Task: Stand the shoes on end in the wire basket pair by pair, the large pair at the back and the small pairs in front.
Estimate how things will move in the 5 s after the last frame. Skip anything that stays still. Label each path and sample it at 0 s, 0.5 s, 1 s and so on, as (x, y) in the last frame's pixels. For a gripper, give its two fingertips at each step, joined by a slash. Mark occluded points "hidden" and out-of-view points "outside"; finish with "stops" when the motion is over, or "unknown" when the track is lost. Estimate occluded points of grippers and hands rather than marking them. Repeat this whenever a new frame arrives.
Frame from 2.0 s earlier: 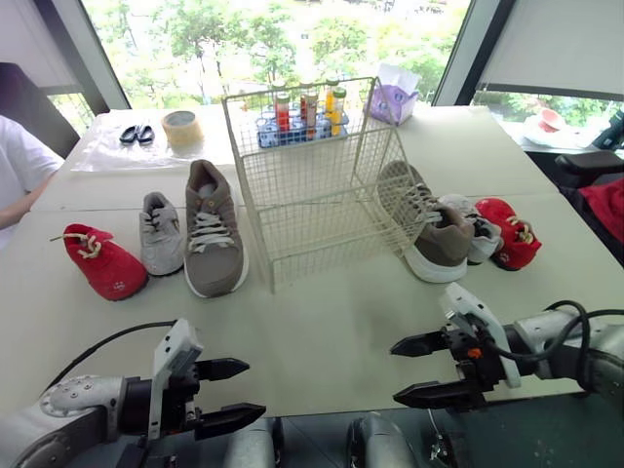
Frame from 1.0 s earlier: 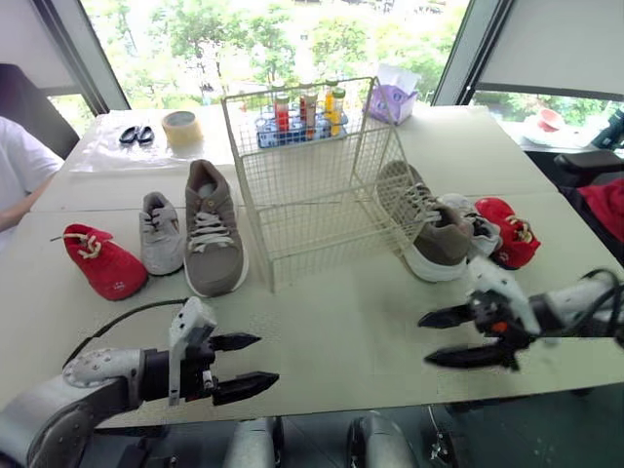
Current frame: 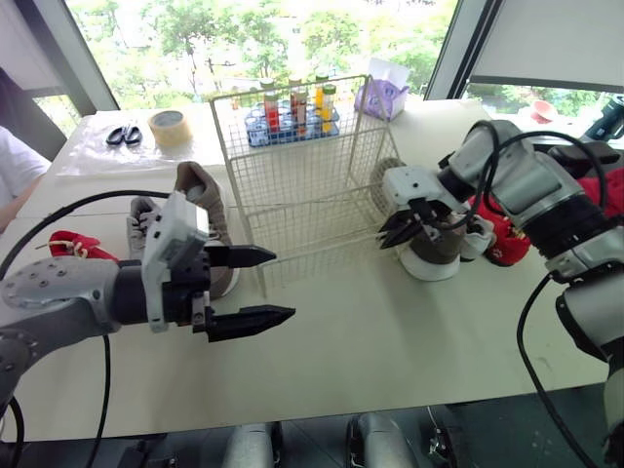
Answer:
large brown sneaker: (417, 220) (417, 220) (417, 220) (417, 220) (417, 220) (417, 220) (416, 220) (414, 220) (433, 186) (505, 50) (423, 55)
left gripper: (277, 256)/(295, 311) (287, 257)/(305, 310) (286, 259)/(302, 311) (288, 262)/(303, 314) (290, 263)/(305, 314) (305, 271)/(324, 319) (323, 284)/(347, 330) (318, 283)/(343, 328) (309, 256)/(333, 299) (282, 143)/(298, 175) (259, 108)/(272, 121)
right gripper: (378, 234)/(380, 247) (359, 227)/(357, 239) (354, 234)/(352, 245) (352, 234)/(350, 245) (356, 204)/(352, 222) (409, 190)/(390, 212) (470, 231)/(437, 241) (451, 226)/(430, 233) (462, 187)/(451, 193) (551, 47)/(540, 60) (479, 36)/(469, 58)

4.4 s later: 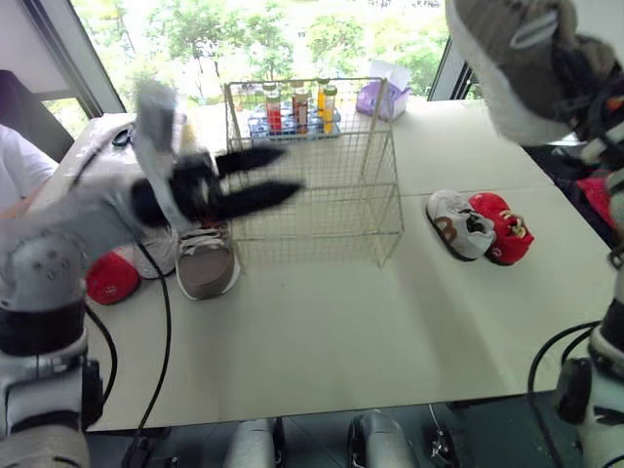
large brown sneaker: (522, 49) (439, 54) (357, 59) (291, 30) (213, 2) (273, 3) (314, 10) (333, 21) (353, 32) (365, 46) (360, 61)
left gripper: (287, 150)/(303, 186) (264, 115)/(277, 132) (241, 80)/(250, 78) (216, 36)/(227, 28) (164, 2)/(177, 0) (225, 16)/(233, 4) (257, 43)/(269, 31) (244, 94)/(266, 98) (231, 145)/(263, 164) (221, 188)/(260, 218) (225, 190)/(265, 217)
right gripper: (565, 49)/(554, 60) (493, 38)/(483, 58) (421, 28)/(412, 56) outside (533, 4)/(529, 0) (398, 0)/(403, 0) (382, 1)/(391, 1) (381, 3)/(384, 7) (381, 6)/(378, 13) (375, 16)/(365, 30) (371, 27)/(355, 59)

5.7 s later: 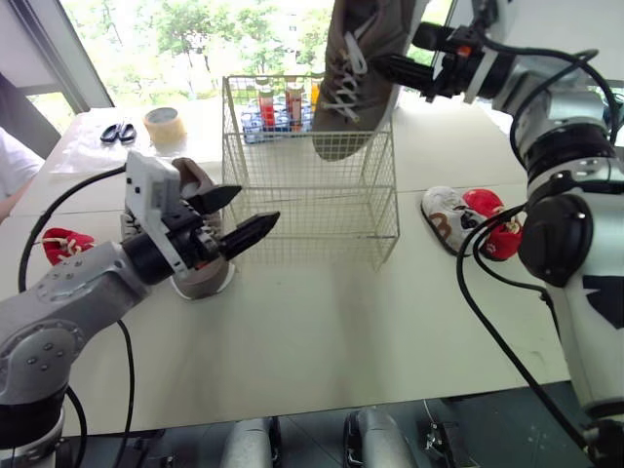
large brown sneaker: (365, 68) (360, 69) (356, 73) (351, 87) (347, 102) (345, 107) (345, 107) (345, 107) (351, 106) (359, 105) (359, 105)
large brown sneaker: (204, 230) (204, 230) (204, 230) (204, 230) (204, 230) (204, 230) (205, 228) (202, 222) (179, 133) (178, 18) (246, 39)
left gripper: (242, 187)/(280, 213) (249, 196)/(286, 221) (254, 202)/(290, 228) (253, 199)/(289, 225) (251, 195)/(287, 222) (174, 131)/(205, 150) (180, 160)/(190, 164) (191, 184)/(201, 185) (179, 183)/(187, 183) outside (255, 0)/(263, 0)
right gripper: (390, 29)/(371, 62) (385, 37)/(370, 63) (385, 43)/(373, 64) (411, 38)/(389, 67) (436, 33)/(405, 71) (425, 128)/(413, 170) (375, 234)/(383, 295) (371, 234)/(370, 293) (397, 190)/(388, 245) (431, 138)/(415, 186) (442, 127)/(423, 176)

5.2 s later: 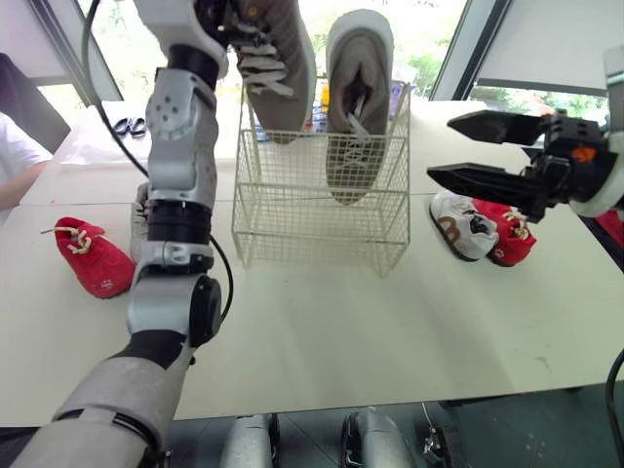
large brown sneaker: (359, 105) (353, 107) (347, 109) (344, 109) (344, 109) (344, 109) (344, 109) (344, 109) (342, 109) (333, 109) (333, 109)
large brown sneaker: (273, 47) (274, 71) (275, 96) (276, 105) (274, 109) (272, 112) (272, 112) (272, 112) (270, 112) (262, 109) (262, 109)
small white shoe: (459, 224) (459, 224) (459, 224) (459, 224) (459, 224) (458, 224) (456, 223) (457, 218) (466, 202) hidden (392, 30)
left gripper: (255, 0)/(263, 0) (242, 42)/(262, 46) (229, 84)/(262, 93) (217, 130)/(254, 143) (269, 204)/(298, 234) (306, 244)/(332, 283) (307, 249)/(333, 289) (298, 232)/(326, 271) (251, 121)/(286, 144) (242, 5)/(264, 0) (295, 28)/(289, 4)
right gripper: (447, 123)/(426, 172) (440, 122)/(418, 166) (434, 120)/(411, 161) (465, 118)/(432, 143) (507, 174)/(460, 185) (506, 213)/(460, 223) (484, 215)/(447, 226) (468, 212)/(438, 224) (472, 154)/(444, 164) (448, 5)/(430, 12) (401, 27)/(393, 60)

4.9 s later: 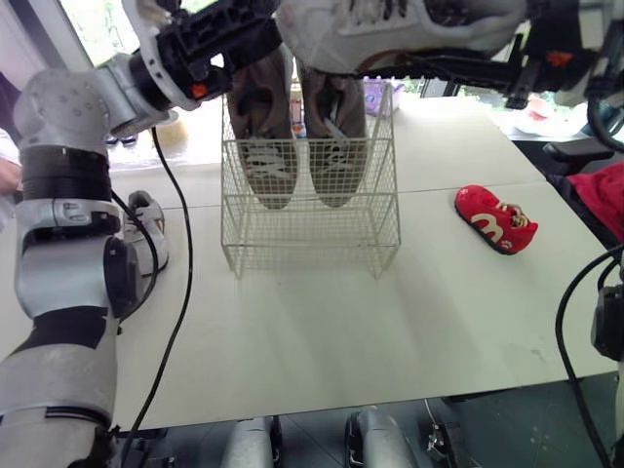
small white shoe: (398, 27) (369, 43) (302, 4) (327, 12) (346, 37) (346, 31) (395, 97) (371, 153) (363, 171) (357, 186) (358, 187)
left gripper: (294, 23)/(285, 0) (297, 47)/(305, 22) (252, 0)/(261, 0) (273, 12)/(284, 0) (298, 51)/(310, 38) (290, 76)/(326, 76) (267, 186)/(299, 202) (264, 206)/(295, 223) (242, 197)/(275, 214) (200, 186)/(231, 201) (112, 182)/(122, 189)
right gripper: (405, 24)/(397, 58) (385, 39)/(375, 72) (436, 24)/(466, 0) (392, 5)/(413, 0) (390, 8)/(402, 0) (392, 0)/(400, 0) (392, 82)/(383, 88) (372, 129)/(362, 152) (391, 107)/(381, 145) (399, 117)/(396, 168) (371, 235)/(391, 293)

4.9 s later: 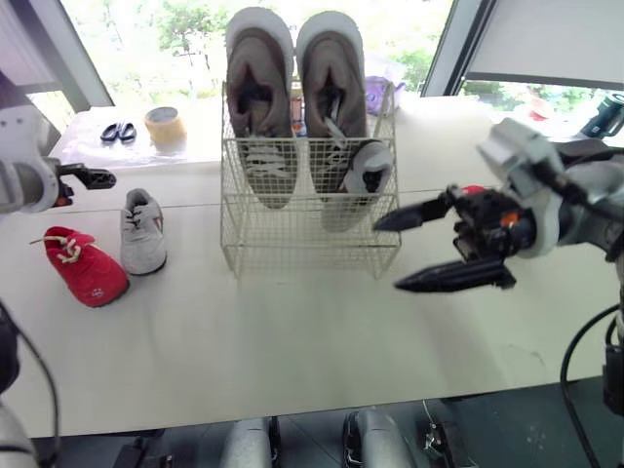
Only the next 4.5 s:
large brown sneaker: (262, 109) (270, 105) (270, 105) (273, 108) stops
small white shoe: (149, 235) (146, 231) (144, 221) (180, 164) (215, 107) (242, 125) (271, 173) (272, 170) (272, 177) (271, 184)
left gripper: (105, 175)/(116, 181) (137, 213)/(144, 218) (130, 208)/(137, 211) (158, 145)/(168, 144) (187, 83)/(199, 78) (217, 107)/(229, 103) (249, 160)/(262, 155) (249, 165)/(268, 159) (269, 182)/(290, 191) (288, 199)/(313, 223)
right gripper: (372, 227)/(393, 285) (364, 266)/(382, 326) (370, 260)/(380, 319) (376, 249)/(386, 297) (382, 238)/(391, 275) (394, 240)/(402, 274) (392, 238)/(397, 272) (401, 236)/(403, 268) (449, 214)/(437, 237) (497, 192)/(471, 205)

